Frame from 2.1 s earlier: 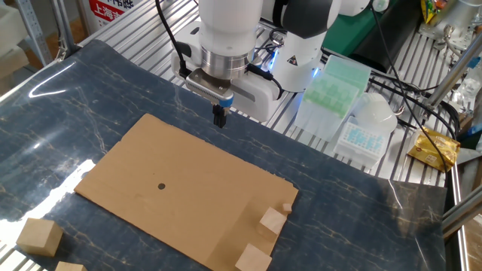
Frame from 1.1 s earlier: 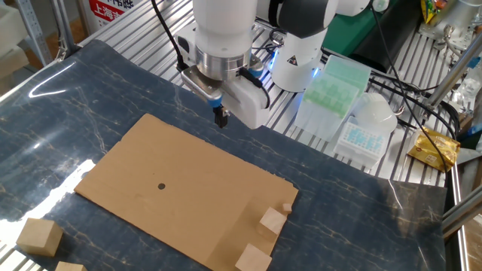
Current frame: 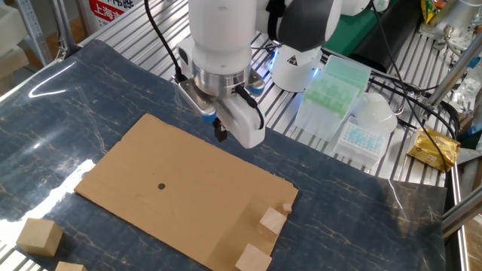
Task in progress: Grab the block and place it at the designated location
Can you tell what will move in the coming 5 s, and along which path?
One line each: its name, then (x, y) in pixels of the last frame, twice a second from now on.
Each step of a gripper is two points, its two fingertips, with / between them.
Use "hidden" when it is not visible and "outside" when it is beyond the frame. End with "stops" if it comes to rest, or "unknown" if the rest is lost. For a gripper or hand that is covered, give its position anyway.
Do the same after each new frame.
gripper: (220, 138)/(220, 138) (220, 139)/(220, 139) (220, 138)/(220, 138) (222, 140)/(222, 140) (230, 149)/(230, 149) (248, 163)/(248, 163) (253, 186)/(253, 186) (255, 197)/(255, 197) (256, 202)/(256, 202) stops

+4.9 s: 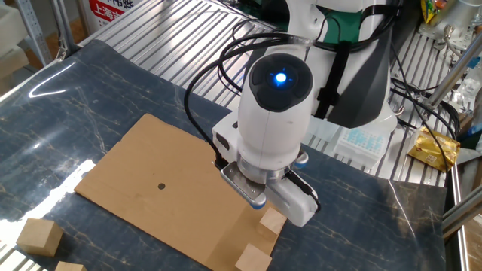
gripper: (257, 202)/(257, 202) (257, 203)/(257, 203) (263, 217)/(263, 217) (263, 233)/(263, 233) (261, 244)/(261, 244) (260, 251)/(260, 251) (259, 256)/(259, 256) (257, 259)/(257, 259) stops

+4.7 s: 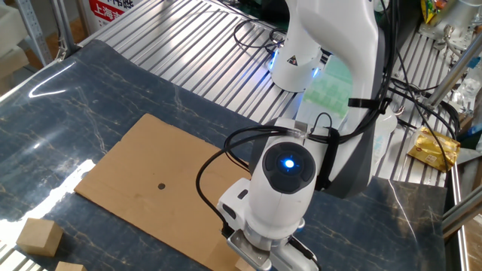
gripper: (255, 262)/(255, 262) (255, 262)/(255, 262) (255, 262)/(255, 262) (255, 262)/(255, 262) (245, 253)/outside (239, 252)/outside (238, 253)/outside (238, 253)/outside (238, 253)/outside (243, 257)/outside (246, 250)/(266, 268)

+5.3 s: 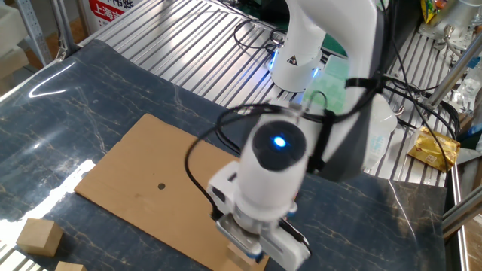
large wooden block: (243, 249) (230, 237) (222, 230) (221, 229) (222, 229) (221, 230) (217, 225) (206, 217) (185, 199) (175, 191) (170, 187)
gripper: (238, 242)/(258, 259) (226, 227)/(245, 244) (216, 217)/(234, 233) (215, 216)/(233, 233) (216, 214)/(232, 233) (217, 214)/(230, 234) (210, 212)/(224, 231) (199, 203)/(214, 221) (180, 189)/(196, 205) (160, 175)/(176, 189) (156, 172)/(173, 185)

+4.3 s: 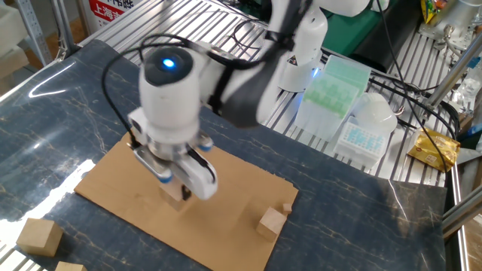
large wooden block: (176, 192) (172, 188) (168, 185) (163, 181) (162, 178) (160, 174) (160, 177) (160, 179) stops
gripper: (171, 183)/(188, 198) (155, 172)/(172, 185) (156, 172)/(173, 185) (157, 171)/(172, 185) (157, 169)/(171, 185) (154, 161)/(168, 176) (154, 165)/(168, 179) (153, 168)/(167, 182) stops

